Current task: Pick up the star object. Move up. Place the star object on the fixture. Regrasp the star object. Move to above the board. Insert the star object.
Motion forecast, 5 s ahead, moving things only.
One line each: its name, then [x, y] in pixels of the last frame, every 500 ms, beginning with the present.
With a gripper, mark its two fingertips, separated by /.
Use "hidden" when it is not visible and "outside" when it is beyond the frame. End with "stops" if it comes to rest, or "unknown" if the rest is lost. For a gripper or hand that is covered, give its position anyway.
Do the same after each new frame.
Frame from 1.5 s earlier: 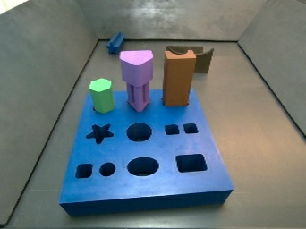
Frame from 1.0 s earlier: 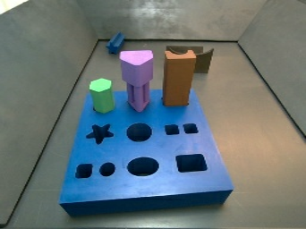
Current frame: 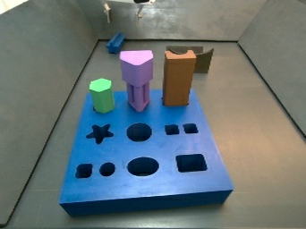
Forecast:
gripper: [136, 26]/[113, 23] [135, 29]/[113, 26] [130, 33]/[109, 30] [128, 38]/[106, 34] [127, 38]/[106, 35] [138, 38]/[116, 35] [129, 44]/[107, 42] [130, 46]/[108, 44] [128, 46]/[107, 43] [122, 44]/[112, 44] [121, 44]/[112, 43]

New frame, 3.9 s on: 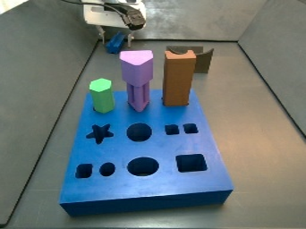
blue star peg: [115, 43] [115, 42] [115, 41] [114, 40] [114, 39] [113, 38] [113, 36] [113, 35] [112, 34] [112, 33] [112, 31]
gripper: [129, 46]/[107, 44] [124, 45]/[111, 43] [121, 43]/[111, 42] [121, 45]/[111, 44] [121, 38]/[111, 38] [121, 36]/[111, 35] [121, 36]/[111, 35] [121, 36]/[111, 35] [121, 36]/[111, 35] [121, 35]/[111, 35] [121, 32]/[111, 32]

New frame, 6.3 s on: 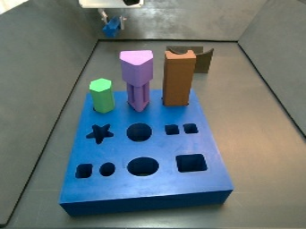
blue star peg: [112, 27] [112, 27] [112, 27] [121, 26] [143, 21] [165, 12] [179, 6] [187, 1] [190, 4] [191, 8] [190, 29]
gripper: [121, 29]/[111, 29] [121, 29]/[111, 29] [121, 29]/[111, 29] [129, 28]/[119, 28] [152, 24]/[140, 26] [175, 13]/[161, 14] [188, 4]/[173, 5] [193, 3]/[179, 3] [198, 3]/[184, 3] [196, 17]/[183, 17] [195, 41]/[182, 41]

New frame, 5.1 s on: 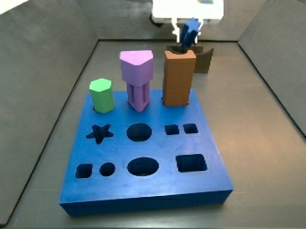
blue star peg: [189, 33] [190, 41] [191, 47] stops
gripper: [194, 45]/[182, 45] [202, 57]/[175, 56] [206, 39]/[178, 39] [210, 22]/[180, 22] [217, 4]/[183, 2] [219, 2]/outside [217, 2]/outside outside outside outside [209, 6]/[177, 5]

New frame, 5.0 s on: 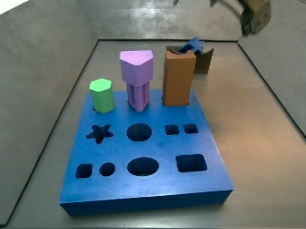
blue star peg: [191, 47] [191, 47] [192, 40] [192, 33] [193, 25] [193, 7] [191, 0] hidden hidden hidden [144, 0]
gripper: [209, 6]/[177, 5] [204, 30]/[174, 30] [202, 47]/[174, 48] [195, 48]/[183, 48] [199, 27]/[186, 27] [203, 2]/[189, 2] outside outside outside outside outside

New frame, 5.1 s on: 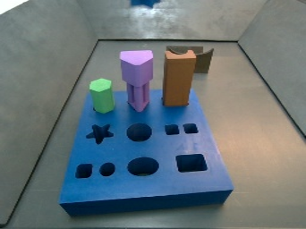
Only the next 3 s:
blue star peg: [144, 0] [126, 27] [106, 71] [102, 103] [100, 110] [90, 112] [94, 124]
gripper: outside [142, 14]/[109, 10] [121, 72]/[95, 65] [118, 104]/[96, 97] [116, 109]/[95, 102] [102, 109]/[81, 102] [109, 118]/[88, 110]

